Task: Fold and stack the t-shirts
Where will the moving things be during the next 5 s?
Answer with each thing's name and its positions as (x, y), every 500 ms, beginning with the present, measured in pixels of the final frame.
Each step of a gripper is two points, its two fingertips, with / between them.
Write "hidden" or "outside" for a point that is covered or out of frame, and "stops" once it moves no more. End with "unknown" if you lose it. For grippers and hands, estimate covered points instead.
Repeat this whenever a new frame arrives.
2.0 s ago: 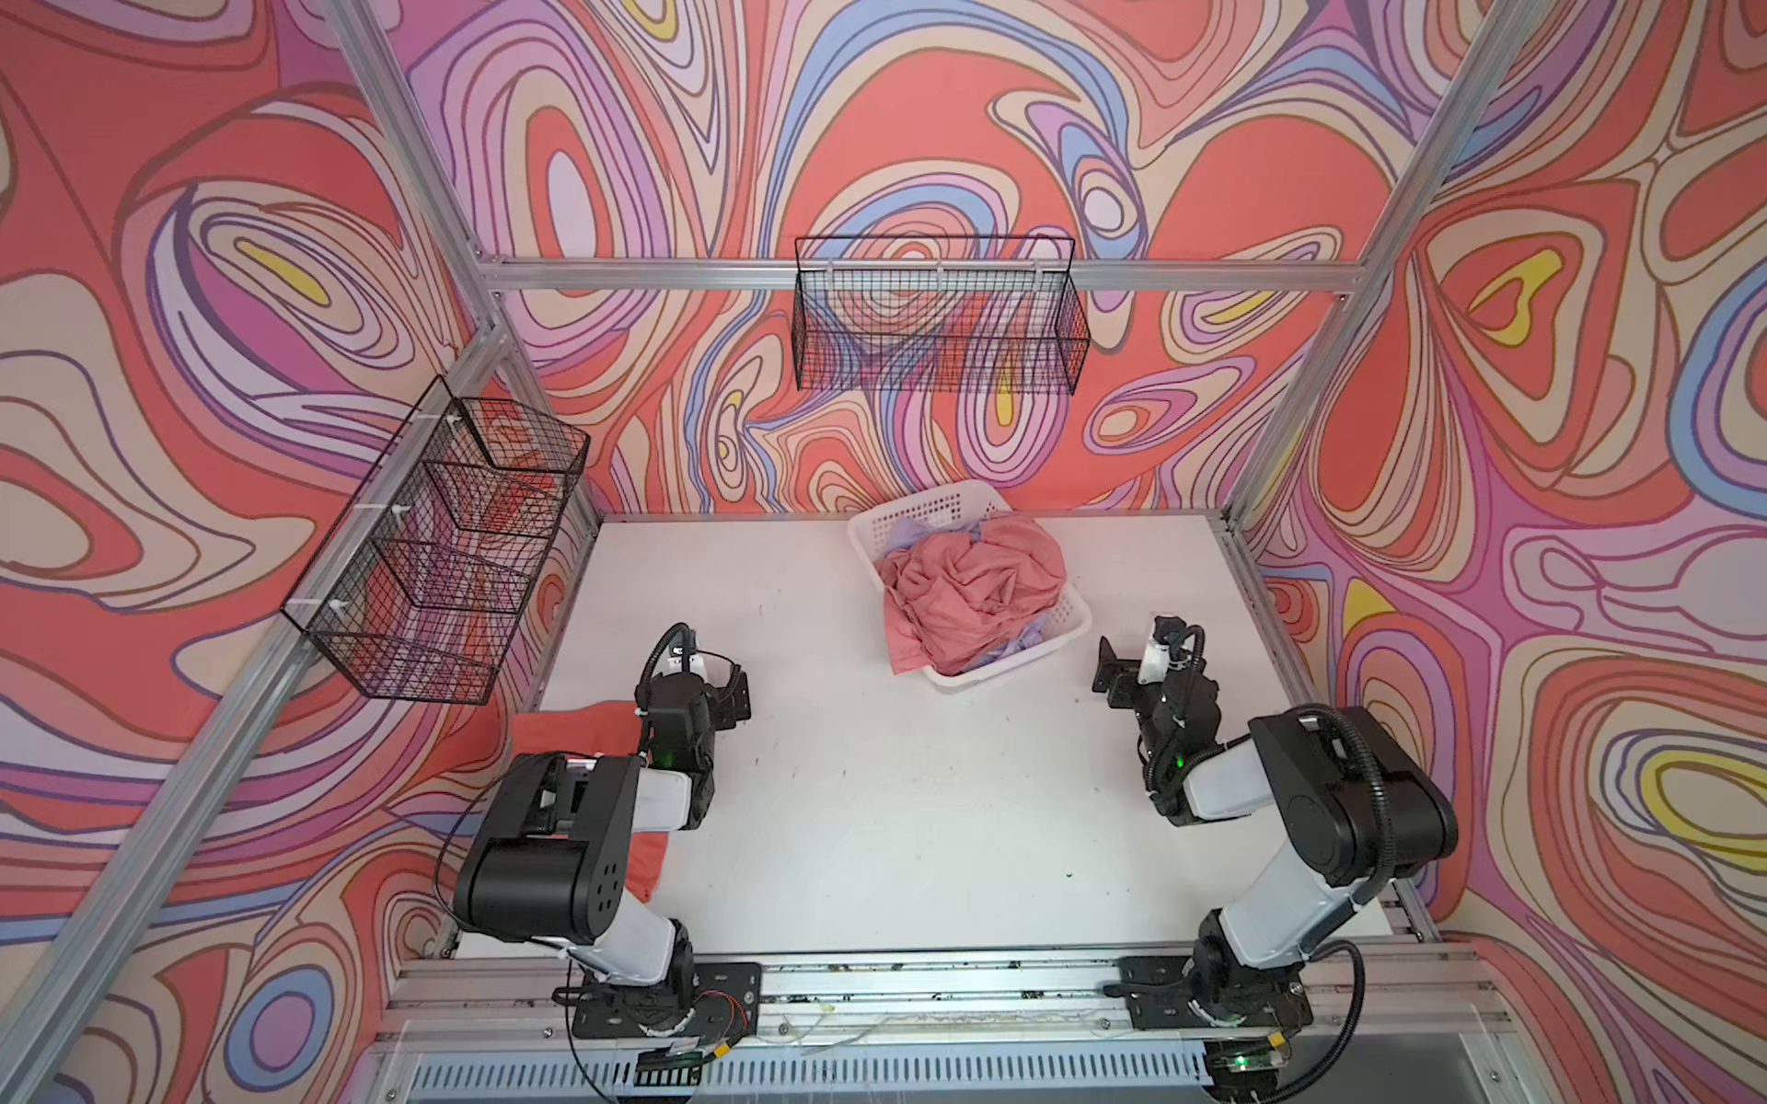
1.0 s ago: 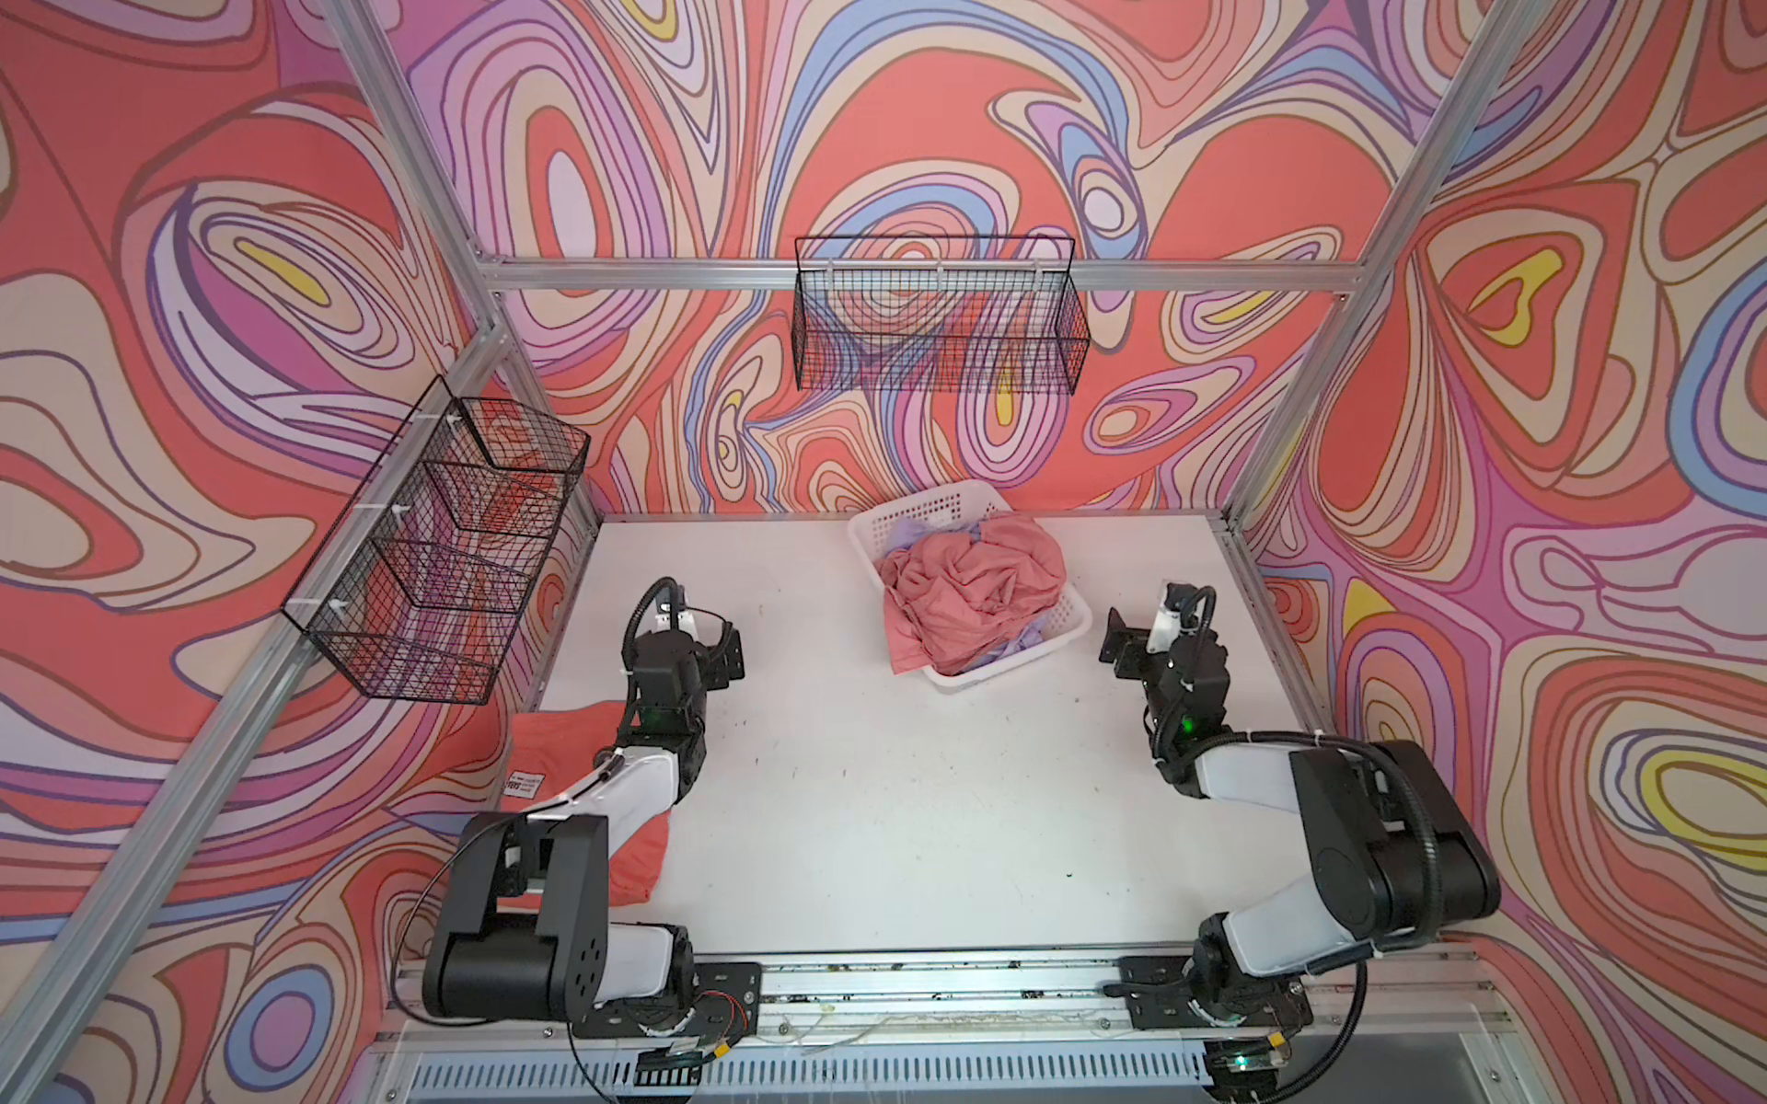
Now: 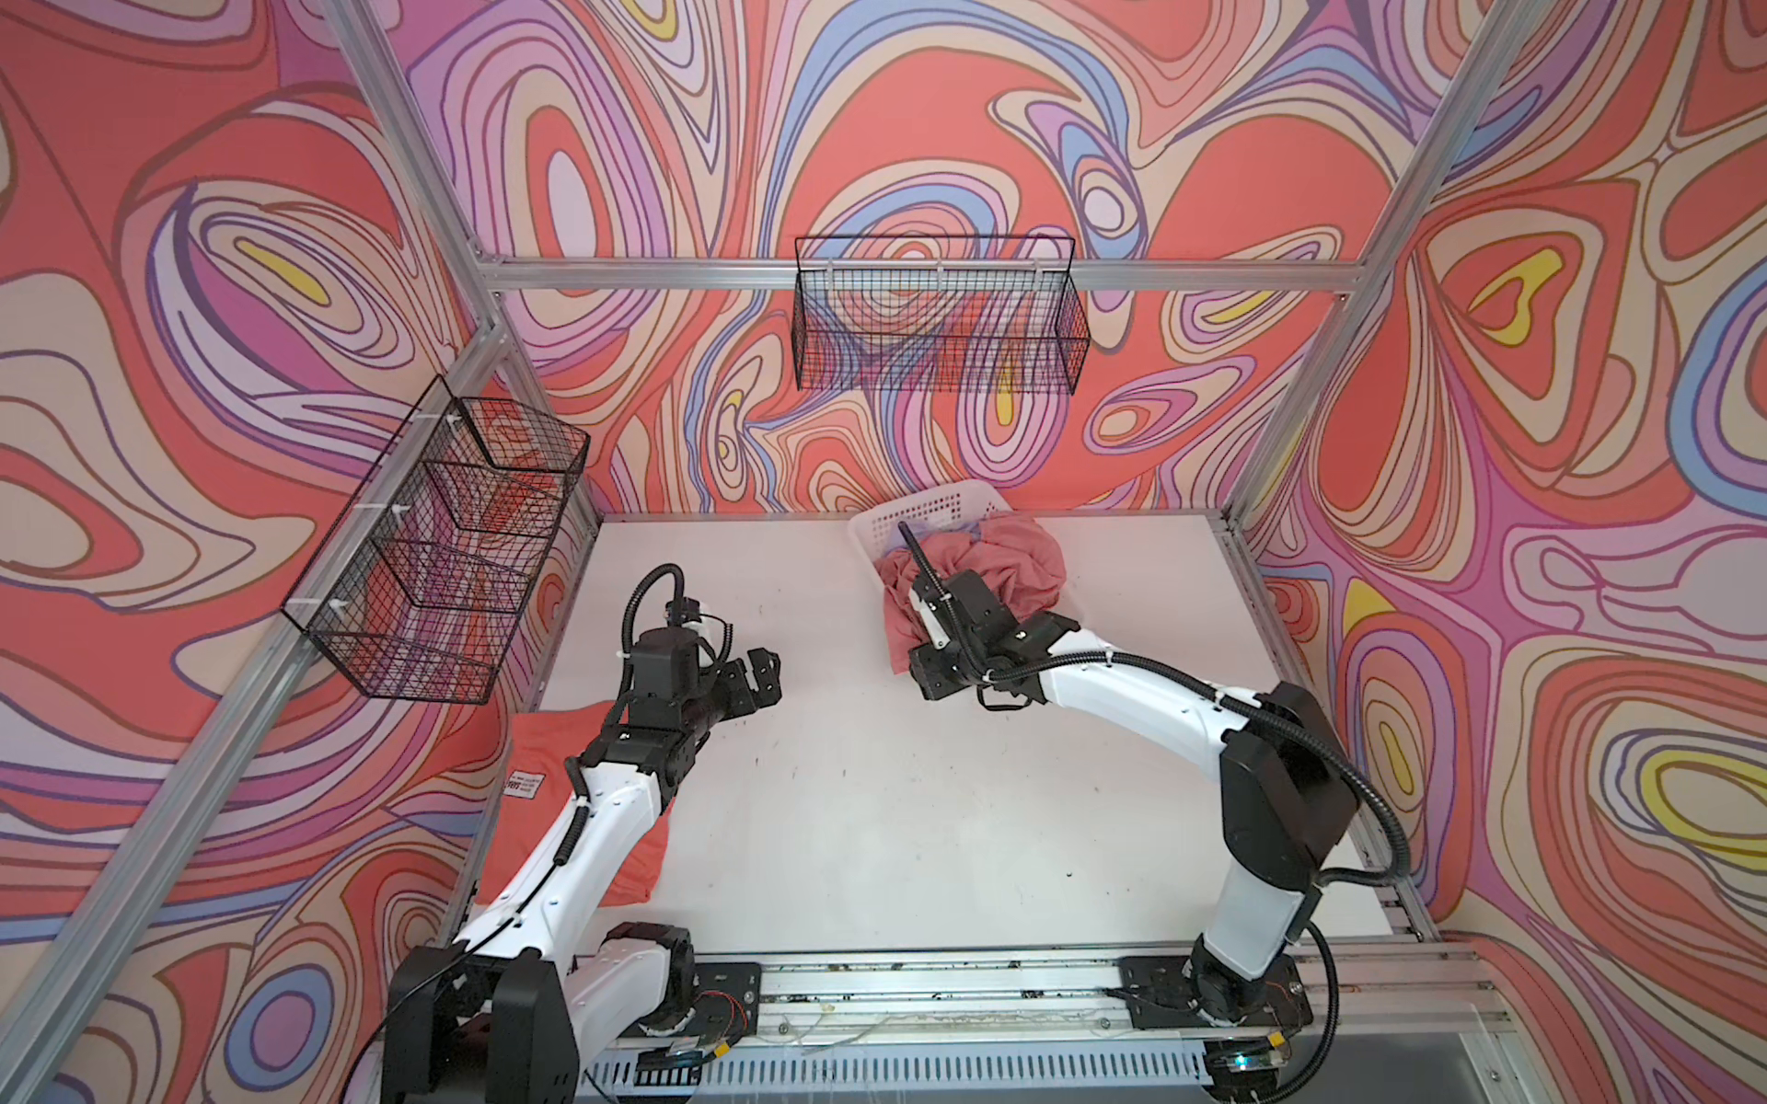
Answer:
white laundry basket: (966, 582) (972, 579) (1038, 562) (1185, 552) (1213, 552) stops
pink t-shirt: (966, 591) (976, 585) (1049, 564) (1196, 549) (1224, 549) (1227, 553) (1217, 557) (1211, 560) (1213, 534) (1130, 482) (955, 570)
purple t-shirt: (969, 591) (975, 585) (1019, 566) hidden hidden hidden (1215, 558) stops
robot's right gripper: (913, 671)/(946, 657) (923, 672)/(933, 667) (997, 638)/(1004, 635) (1120, 611)/(1127, 609) (1153, 609)/(1160, 607) (1136, 614)/(1190, 604) (1192, 539)/(1260, 553) (1212, 557)/(1213, 557) (1266, 462)/(1267, 462) (1201, 375)/(1202, 375) (988, 468)/(989, 467)

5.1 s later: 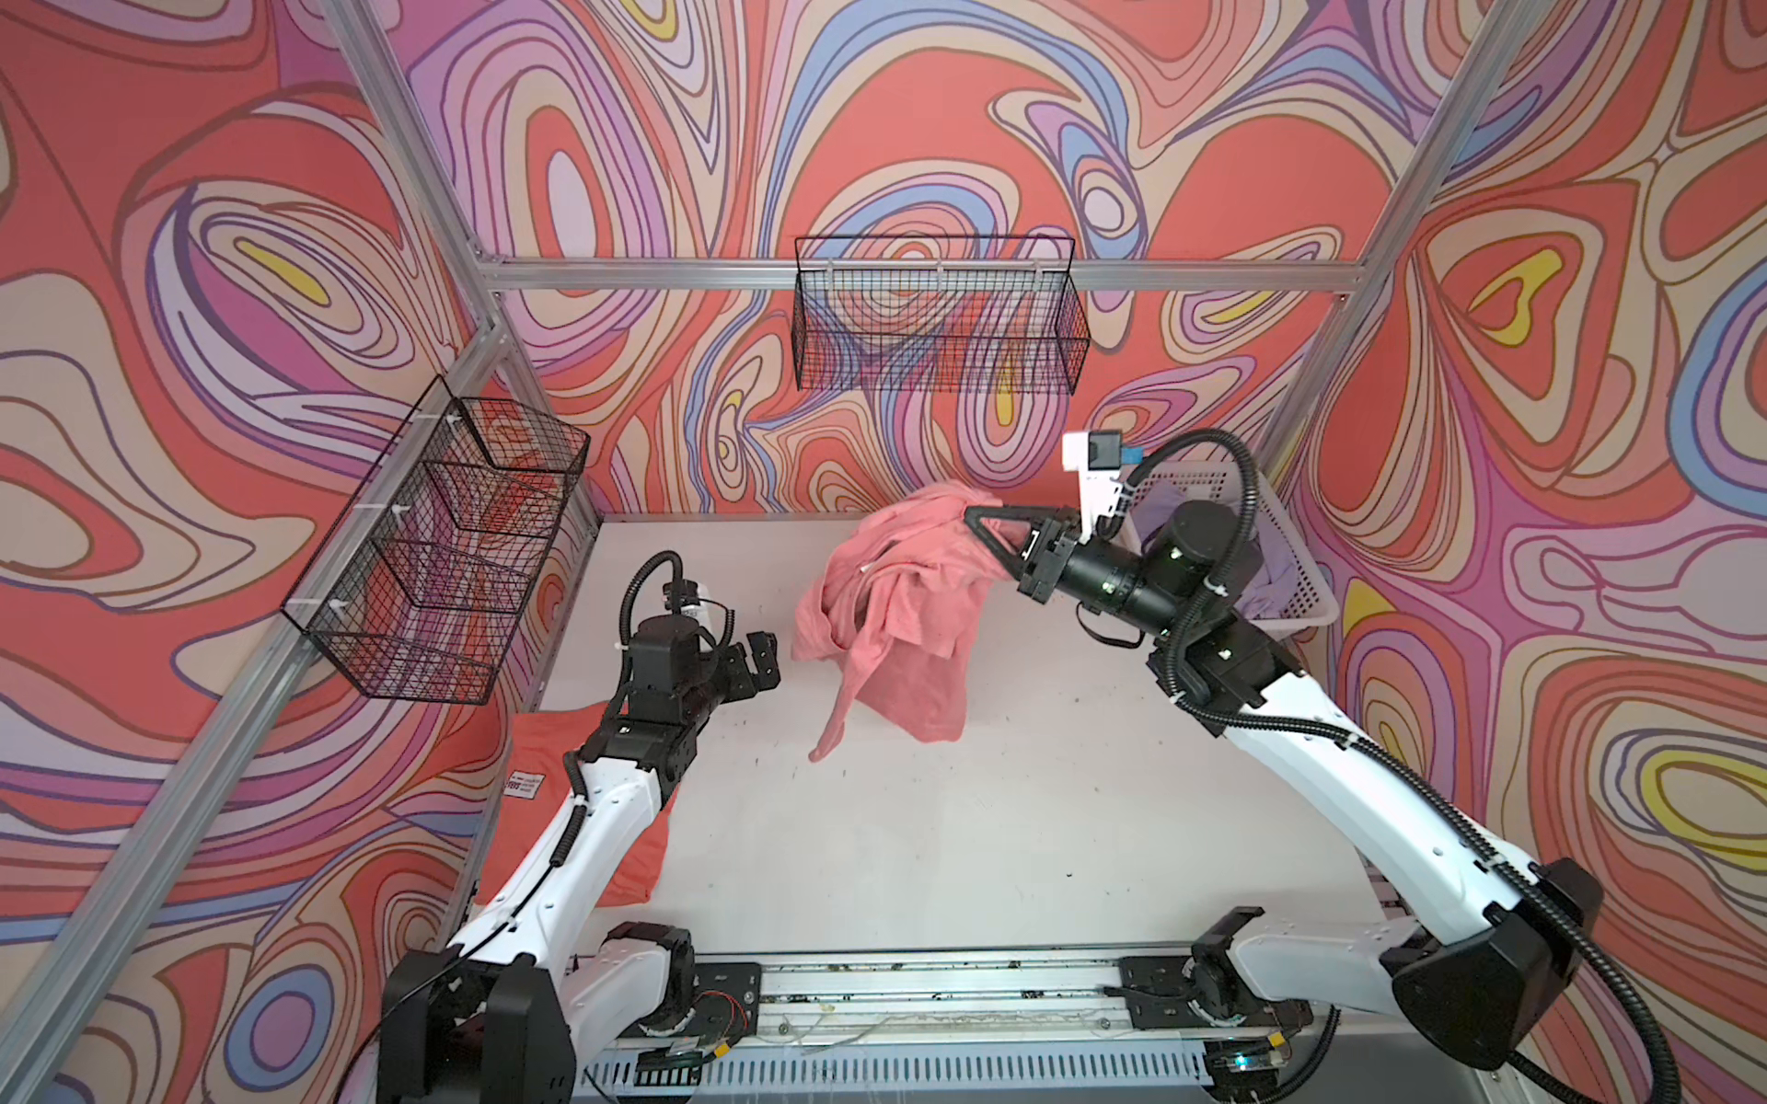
pink t-shirt: (903, 607) (980, 687) (983, 693) (983, 694) (983, 698) (983, 707) (1002, 657) (1016, 646) stops
robot's left gripper: (710, 653)/(774, 639) (703, 658)/(768, 643) (784, 698)/(845, 694) (800, 711)/(860, 705) (791, 723)/(851, 716) (788, 725)/(849, 718) (798, 714)/(858, 708) (874, 676)/(931, 673) (930, 653)/(962, 645) (941, 650)/(962, 643) (956, 639)/(970, 634)
robot's right gripper: (968, 510)/(969, 510) (1023, 668)/(1065, 681) (1006, 658)/(1063, 660) (931, 693)/(971, 678) (919, 684)/(941, 665) (950, 664)/(950, 664) (1071, 555)/(1071, 555) (1068, 569)/(1124, 563) (1081, 604)/(1138, 607) (1076, 627)/(1132, 631) (1068, 640)/(1121, 645)

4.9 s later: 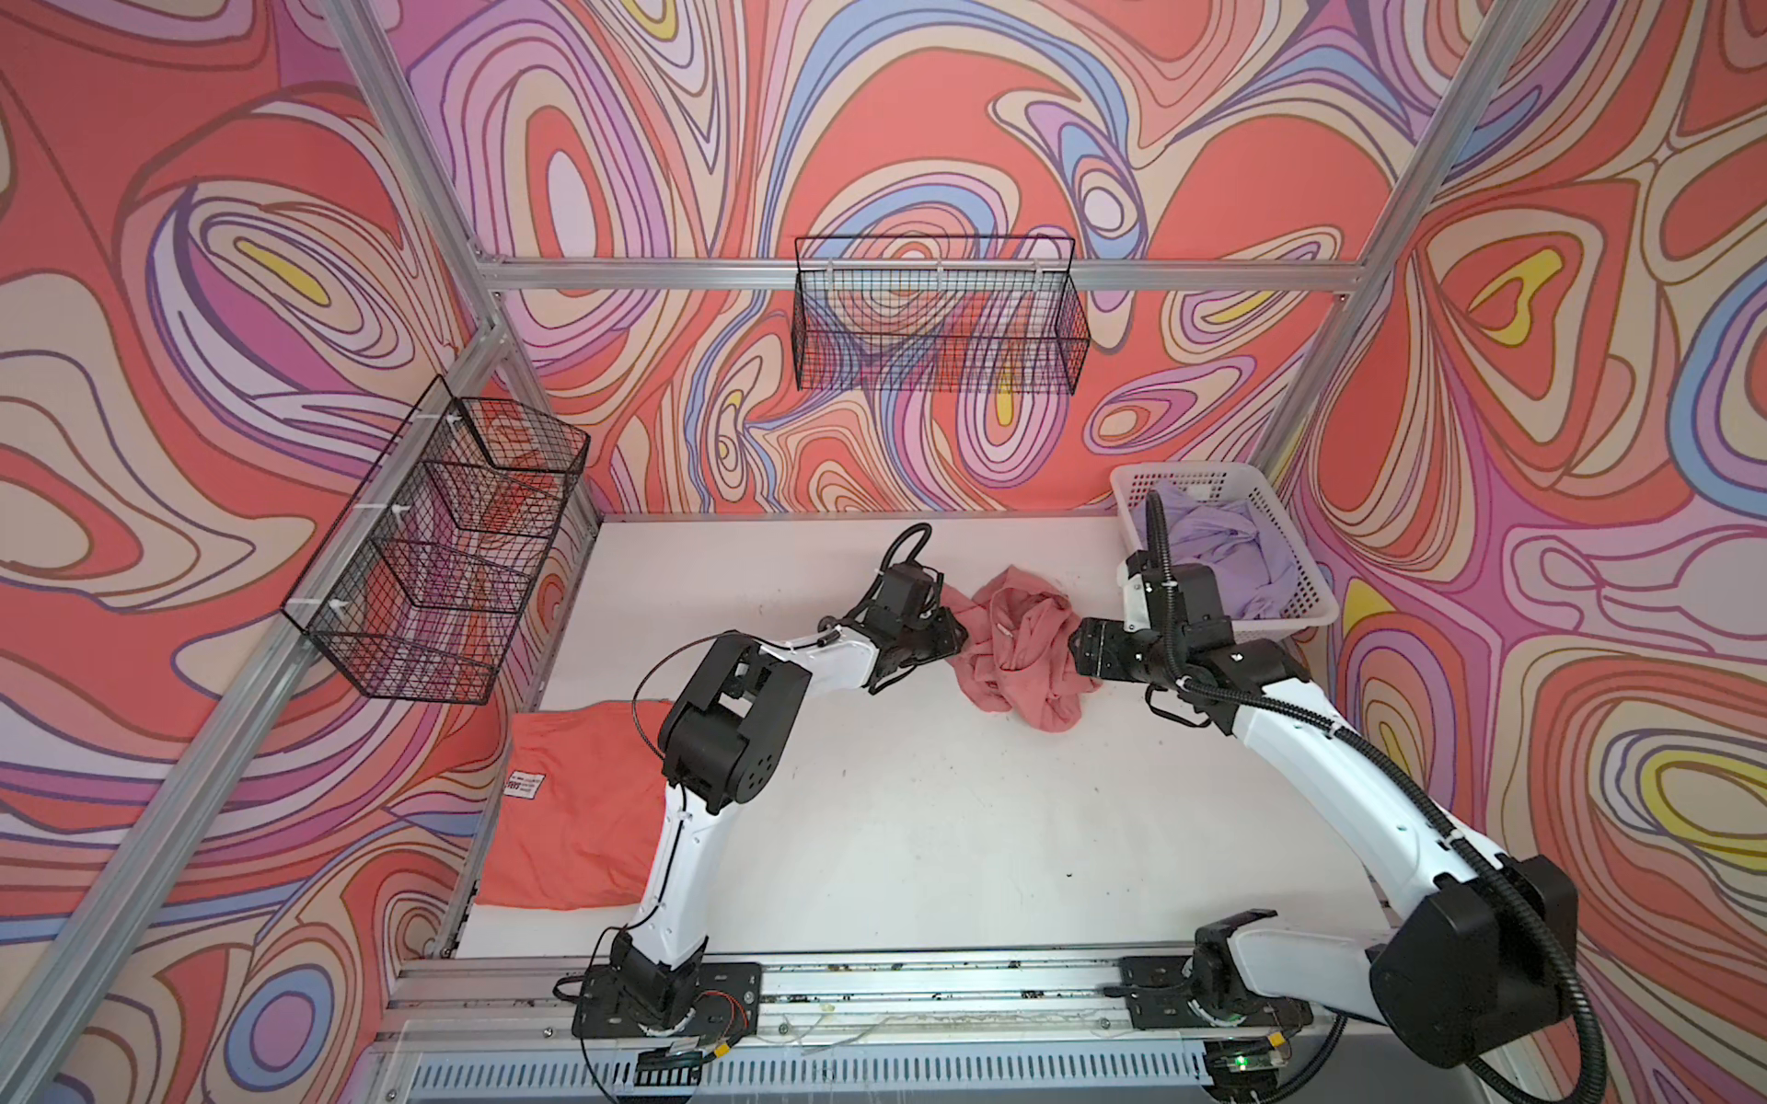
pink t-shirt: (1019, 646) (1016, 646) (1011, 646) (971, 649) (939, 652) (938, 656) (935, 664) (953, 682) (957, 696) (949, 716) (930, 737)
robot's left gripper: (954, 639)/(969, 634) (964, 639)/(965, 639) (953, 643)/(953, 642) (891, 652)/(891, 652) (888, 652)/(888, 652) (885, 660)/(885, 660) (853, 652)/(853, 652) (775, 648)/(776, 648) (817, 707)/(817, 707) (848, 846)/(893, 834) (820, 698)/(865, 685)
robot's right gripper: (1070, 641)/(1123, 647) (996, 684)/(1043, 680) (1030, 680)/(1030, 680) (1047, 636)/(1047, 636) (932, 692)/(981, 682) (956, 684)/(974, 680) (1000, 627)/(1000, 627) (1119, 648)/(1119, 648) (1132, 672)/(1132, 672) (1117, 681)/(1146, 683) (1034, 679)/(1069, 680)

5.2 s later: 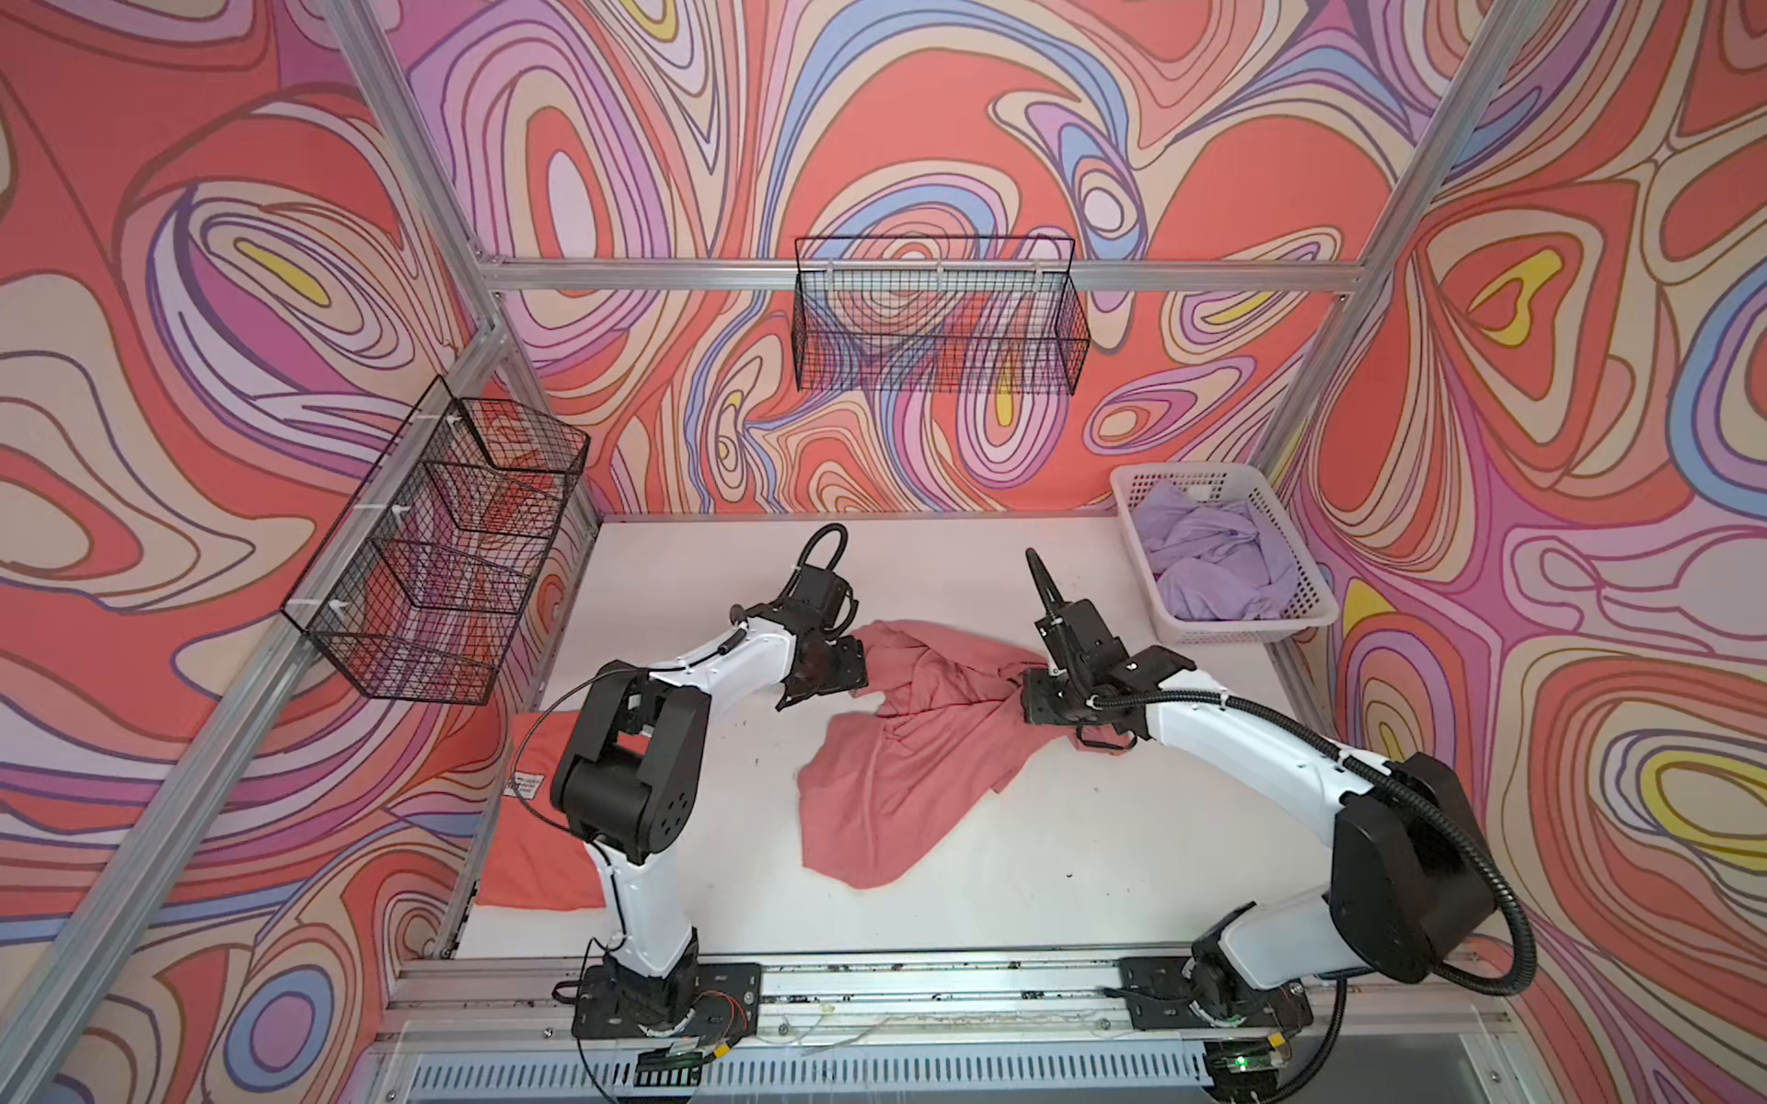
pink t-shirt: (922, 745) (918, 748) (914, 747) (921, 735) (955, 740) (955, 742) (955, 744) (958, 743) (964, 737) (969, 731) (948, 719)
robot's left gripper: (824, 685)/(864, 676) (822, 659)/(856, 656) (840, 652)/(841, 652) (805, 590)/(806, 589) (807, 556)/(816, 556) (774, 616)/(833, 610) (788, 763)/(841, 746) (810, 776)/(858, 758) (818, 777)/(864, 759) (832, 762)/(878, 747) (873, 732)/(874, 732)
robot's right gripper: (1022, 699)/(1058, 699) (1002, 711)/(1047, 712) (974, 742)/(1008, 739) (1050, 720)/(1050, 720) (1094, 742)/(1108, 743) (949, 671)/(994, 661) (871, 660)/(907, 643) (884, 650)/(884, 650) (1000, 519)/(1000, 519) (989, 580)/(1028, 580) (1005, 652)/(1048, 652)

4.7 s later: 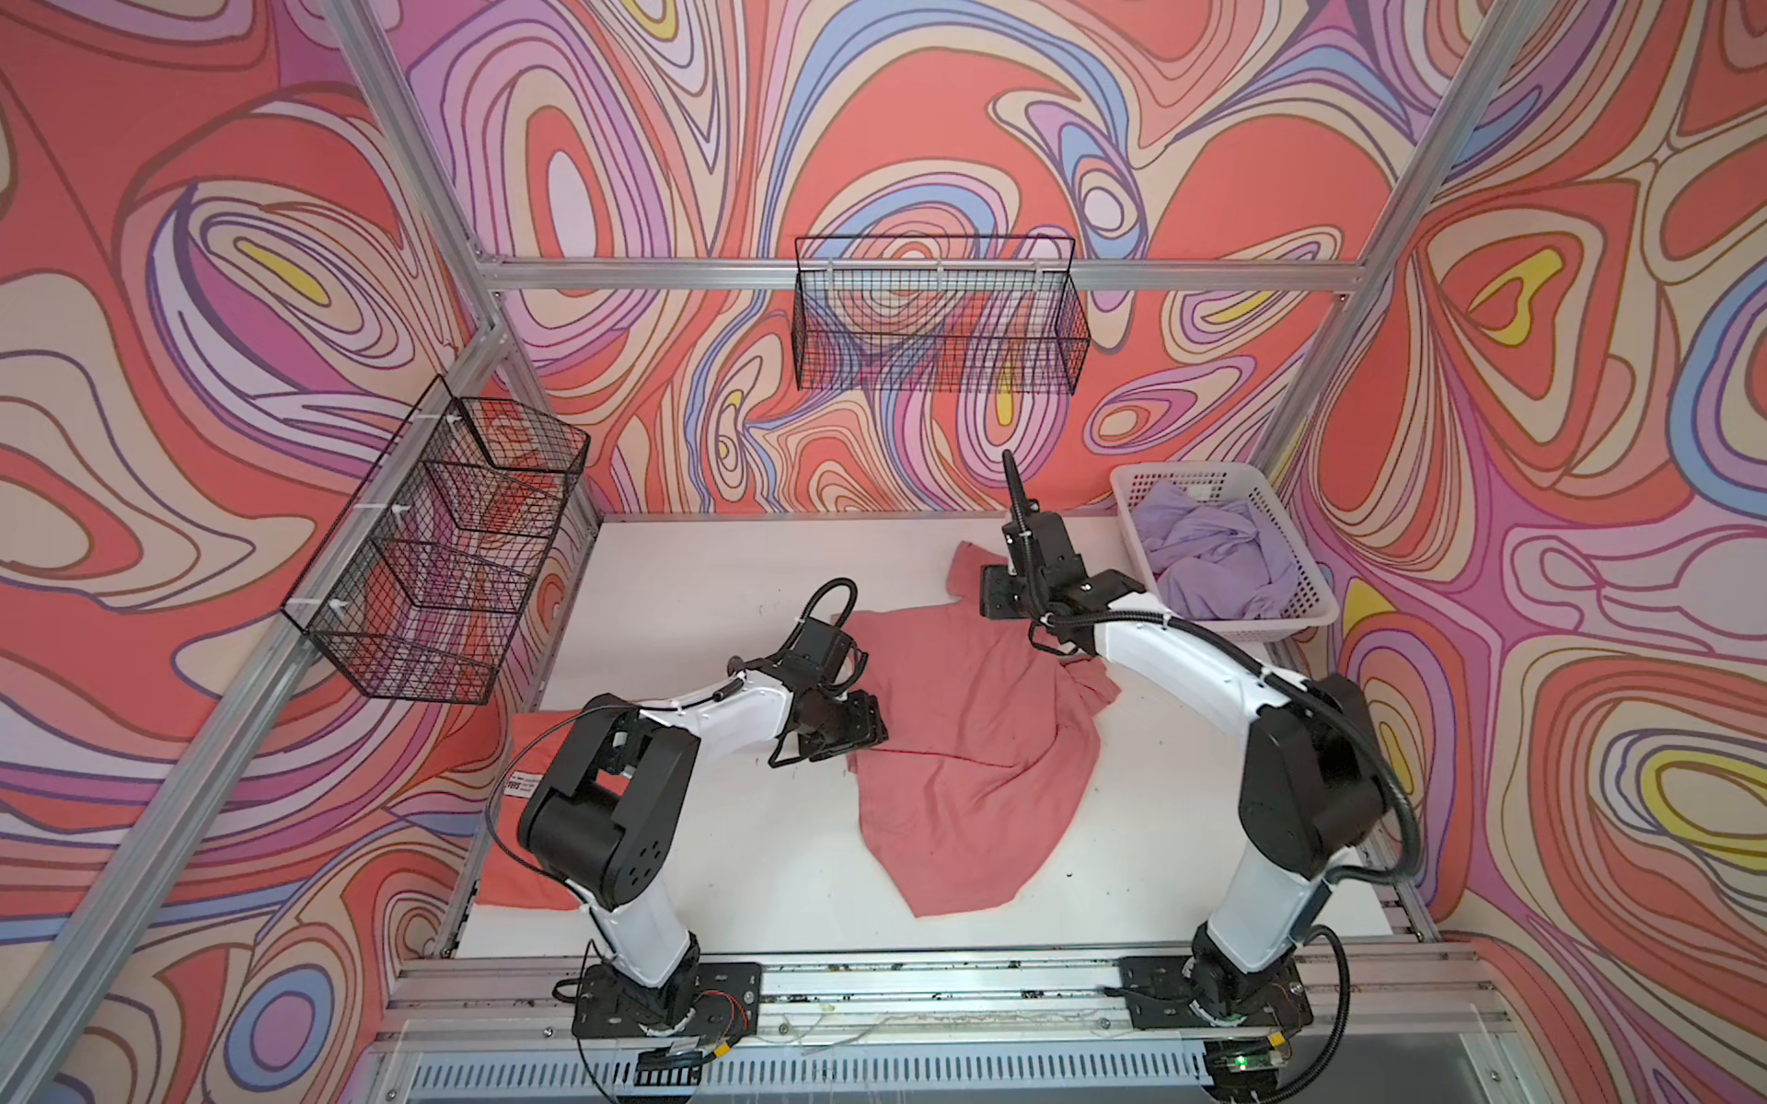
pink t-shirt: (969, 731) (938, 712) (911, 693) (896, 693) (894, 692) (906, 689) (918, 686) (922, 684) (922, 684) (927, 688) (935, 693)
robot's left gripper: (851, 748)/(887, 737) (861, 701)/(862, 701) (820, 622)/(821, 622) (806, 630)/(807, 629) (785, 626)/(785, 626) (767, 613)/(768, 613) (771, 585)/(776, 584) (726, 664)/(783, 646) (731, 744)/(780, 718) (734, 740)/(780, 715) (788, 740)/(807, 733)
robot's right gripper: (983, 585)/(1024, 584) (1019, 670)/(1064, 670) (1022, 672)/(1074, 672) (1028, 676)/(1068, 678) (1067, 668)/(1067, 668) (1145, 684)/(1145, 684) (1181, 646)/(1183, 646) (1043, 639)/(1088, 640) (942, 731)/(988, 725) (983, 722)/(983, 722) (1004, 707)/(1005, 707)

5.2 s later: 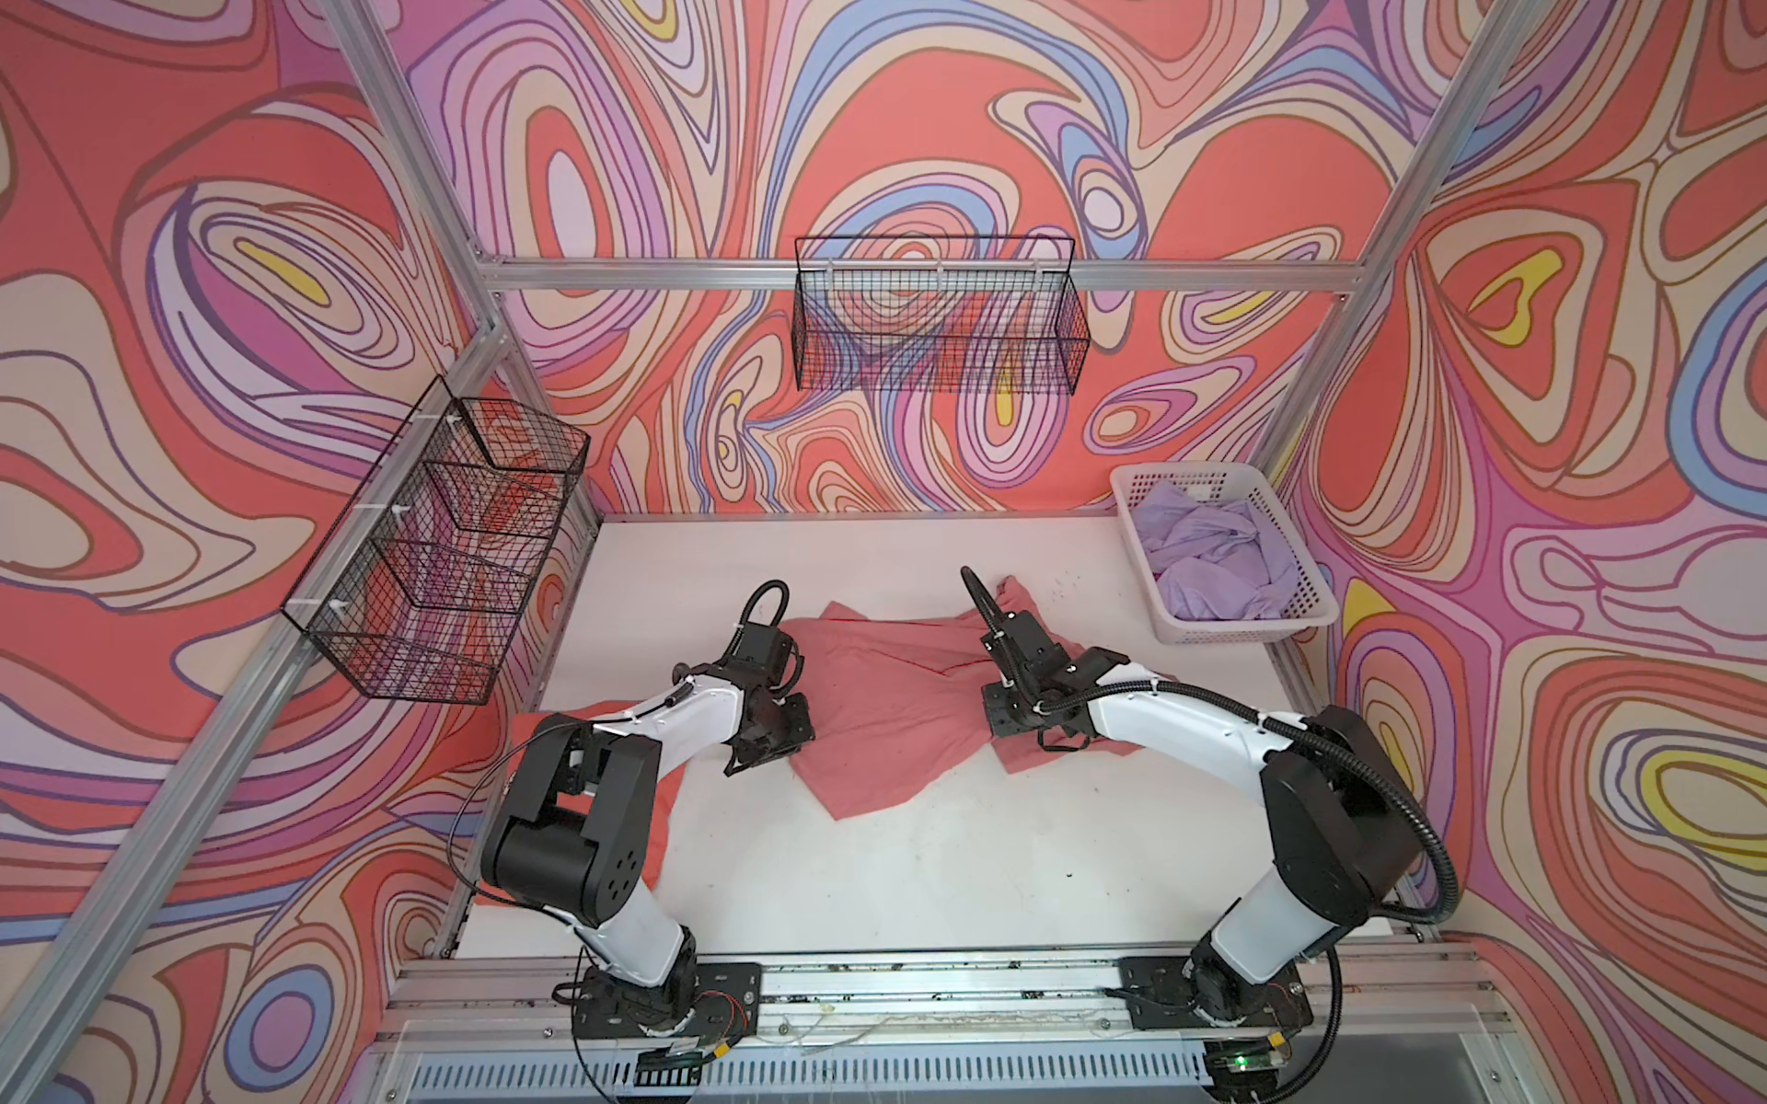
robot's left gripper: (798, 744)/(798, 744) (796, 713)/(797, 712) (778, 701)/(826, 692) (763, 778)/(800, 766) (793, 762)/(816, 755) (791, 752)/(791, 752) (748, 723)/(748, 723) (720, 652)/(720, 652) (722, 742)/(761, 722) (739, 740)/(769, 725) (762, 720)/(762, 720)
robot's right gripper: (1006, 707)/(1007, 707) (1019, 687)/(1020, 687) (999, 682)/(1012, 678) (1002, 645)/(1030, 640) (1013, 638)/(1042, 634) (1028, 666)/(1056, 662) (1042, 753)/(1072, 756) (1056, 753)/(1092, 761) (1010, 771)/(1044, 774) (1030, 770)/(1030, 770) (1037, 772)/(1037, 772)

